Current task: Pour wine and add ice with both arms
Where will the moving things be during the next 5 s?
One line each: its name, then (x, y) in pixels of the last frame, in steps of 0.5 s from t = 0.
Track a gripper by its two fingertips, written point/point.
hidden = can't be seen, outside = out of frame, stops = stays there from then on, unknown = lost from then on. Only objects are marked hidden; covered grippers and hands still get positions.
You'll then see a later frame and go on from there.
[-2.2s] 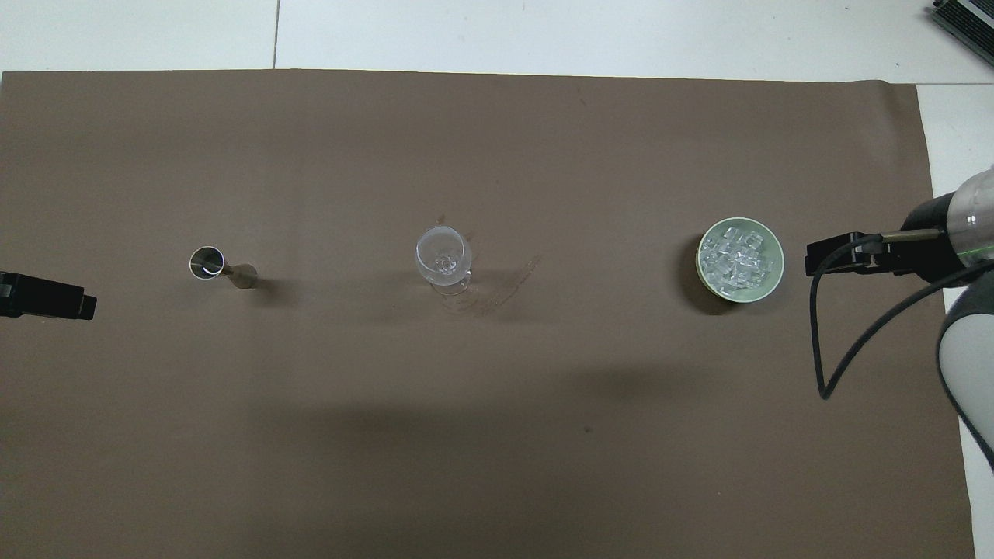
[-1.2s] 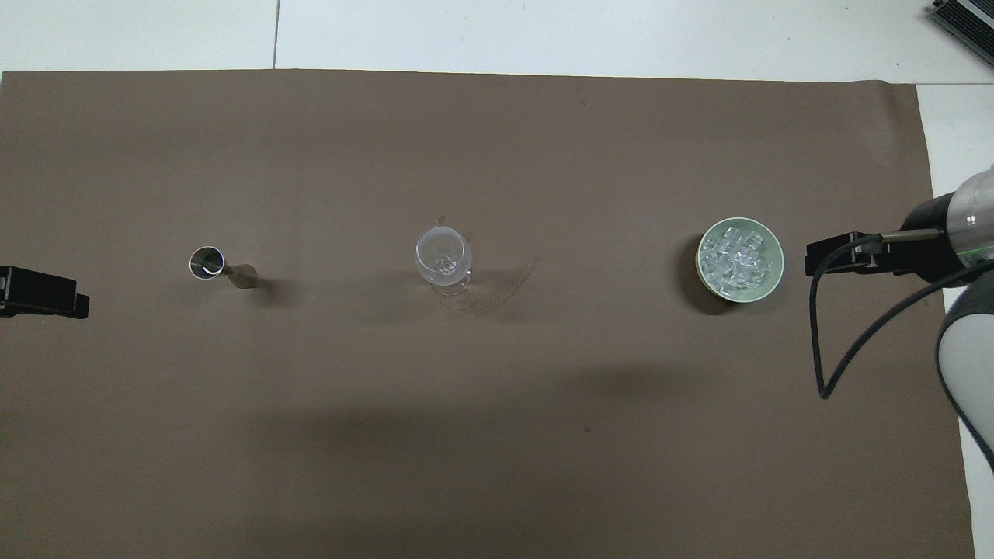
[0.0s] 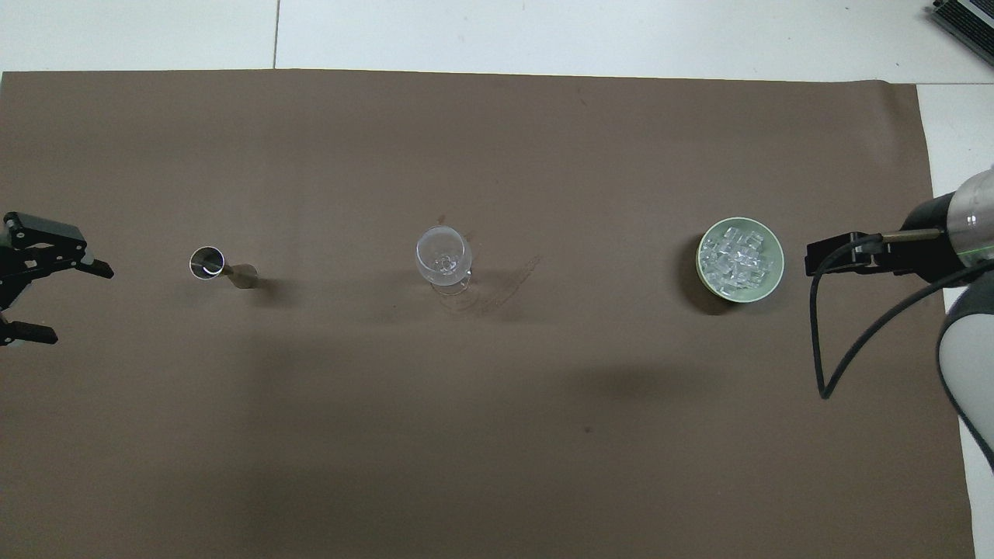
robot's left gripper: (105, 273)/(51, 333) (120, 240)/(93, 309) (129, 231)/(116, 296) (154, 231)/(152, 289) (194, 232)/(196, 287) (209, 237)/(212, 292) (221, 241)/(224, 297) (227, 248)/(230, 297) (234, 257)/(235, 286) (236, 265)/(236, 278) (234, 264)/(235, 277)

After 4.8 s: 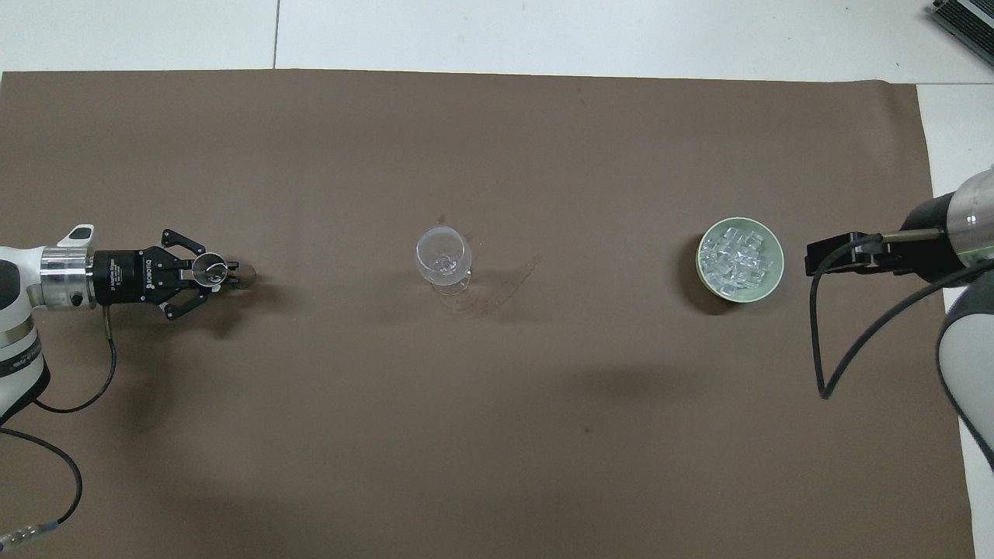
metal jigger: (224, 272) (222, 260) (240, 234) (291, 219) (346, 217) (380, 222) (399, 232) (409, 233) (410, 234) stops
robot's left gripper: (236, 265)/(236, 278) (229, 256)/(230, 268) (252, 230)/(252, 244) (305, 214)/(306, 228) (355, 215)/(355, 230) (379, 218)/(380, 233) (395, 225)/(395, 240) stops

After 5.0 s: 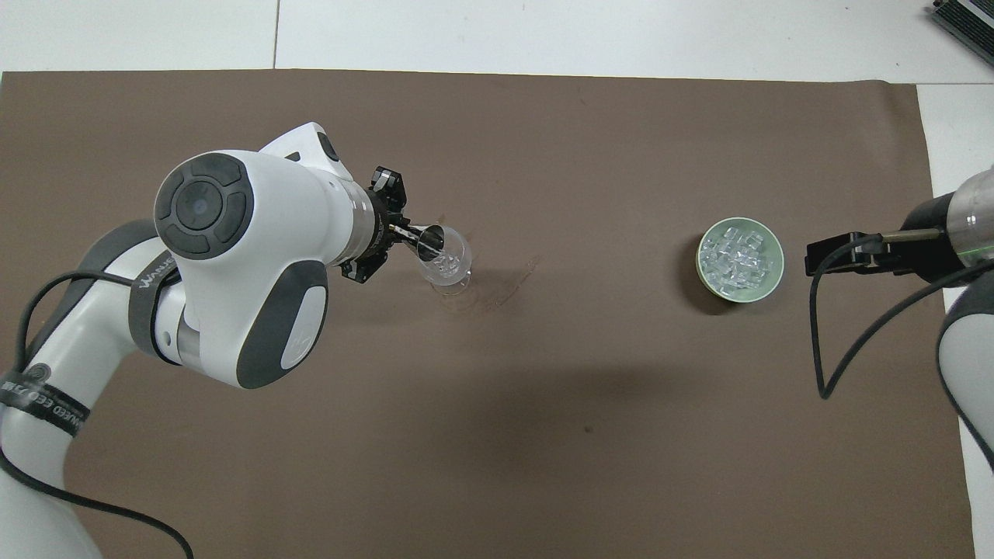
robot's left gripper: (402, 220)/(397, 234) (396, 216)/(391, 230) (398, 213)/(393, 226) (397, 211)/(392, 225) (399, 210)/(393, 224) (397, 208)/(391, 221) (399, 203)/(391, 216) (402, 203)/(394, 216) (400, 199)/(391, 211) stops

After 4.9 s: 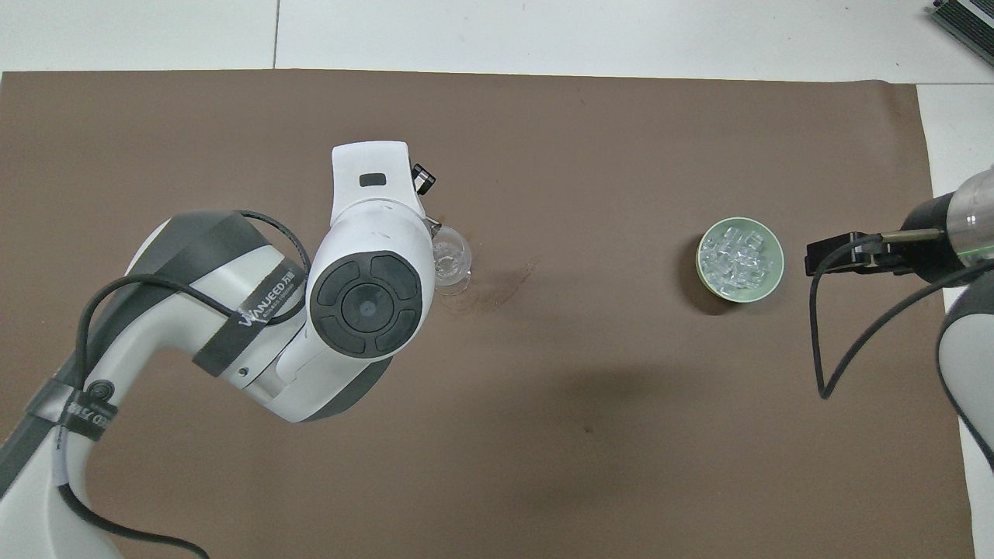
metal jigger: (422, 225) (427, 223) (431, 223) (433, 224) (426, 227) (392, 220) (340, 193) (279, 196) (240, 219) (219, 239) (211, 252)
robot's left gripper: (396, 195)/(387, 206) (399, 189)/(389, 200) (403, 190)/(393, 201) (402, 189)/(392, 200) (406, 201)/(397, 213) (379, 204)/(375, 218) (337, 190)/(338, 205) (283, 194)/(285, 208) (252, 217)/(255, 230) (228, 237)/(231, 249) (220, 248)/(224, 259)
robot's right gripper: (890, 264)/(809, 265) (890, 264)/(809, 265) (890, 264)/(809, 265) (890, 264)/(809, 265) (890, 264)/(809, 265) (890, 264)/(809, 265) (890, 262)/(809, 262) (858, 257)/(785, 253) (796, 261)/(735, 260) (790, 255)/(734, 255) (770, 247)/(722, 247)

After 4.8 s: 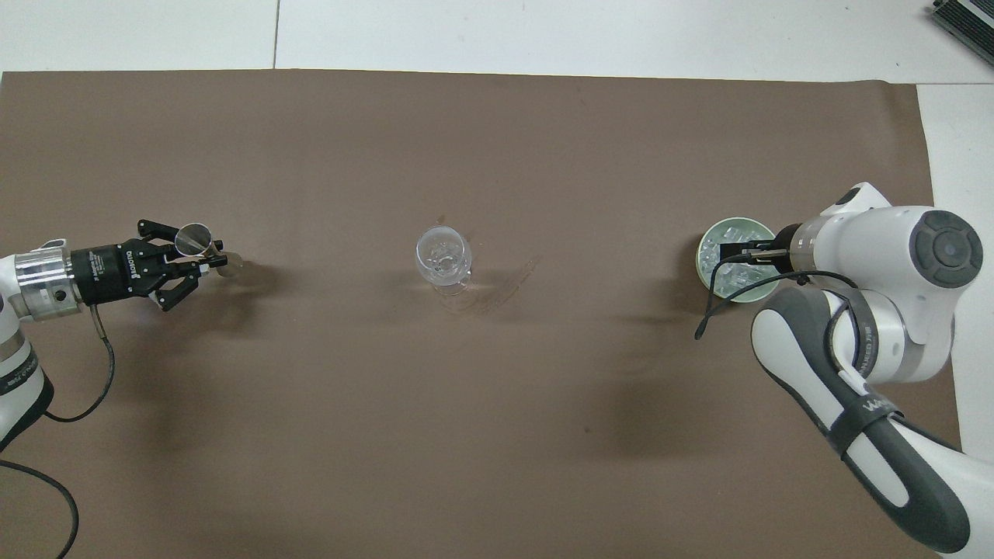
metal jigger: (210, 248) (215, 260) (217, 267) stops
clear ice cube: (736, 258) (736, 258) (736, 258) (736, 258) (736, 258) (747, 252) (773, 229) (789, 195) (727, 190) (592, 194) hidden
robot's left gripper: (220, 245)/(224, 256) (218, 254)/(221, 266) (230, 262)/(233, 273) (227, 262)/(231, 273) (225, 262)/(229, 273) (216, 251)/(229, 286) (207, 254)/(223, 304) (167, 251)/(174, 307) (109, 239)/(105, 299) (75, 229)/(52, 282) (86, 218)/(36, 254)
robot's right gripper: (775, 249)/(724, 250) (764, 247)/(725, 247) (759, 249)/(725, 250) (752, 250)/(728, 250) (747, 250)/(732, 250) (753, 241)/(737, 242) (790, 215)/(773, 215) (786, 177)/(767, 174) (661, 185)/(642, 178) (588, 200)/(568, 193) (504, 184)/(485, 177)

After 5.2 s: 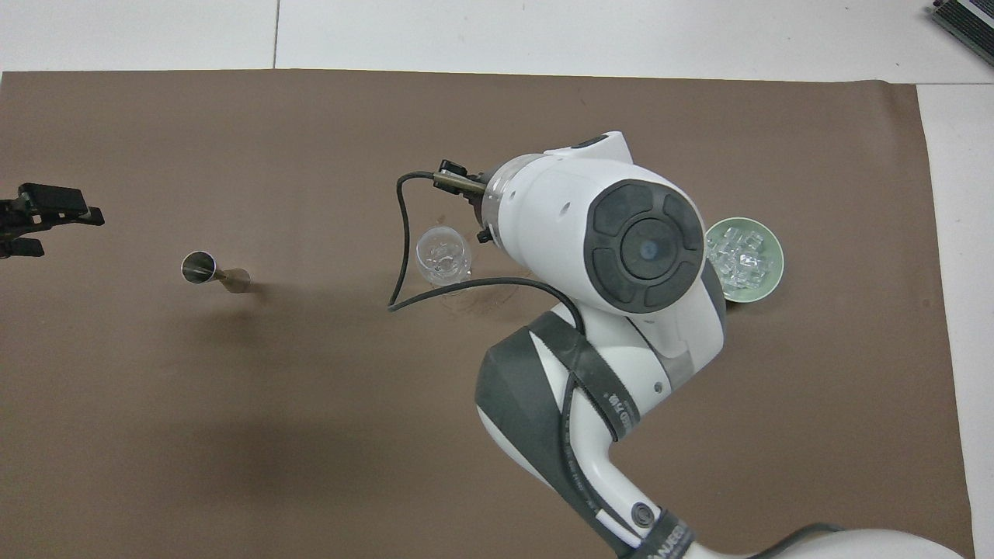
robot's left gripper: (99, 216)/(40, 244) (99, 210)/(23, 227) (94, 258)/(8, 267) (102, 285)/(12, 287) (123, 286)/(38, 289) (94, 299)/(4, 304) (79, 303)/outside stops
robot's right gripper: (479, 192)/(461, 185) (444, 226)/(426, 220) (452, 240)/(434, 234) (456, 240)/(438, 234) (466, 241)/(433, 229) (466, 239)/(431, 226) (526, 208)/(463, 183) (657, 216)/(580, 197) (797, 230)/(714, 232) (859, 225)/(778, 233) (855, 220)/(775, 229)

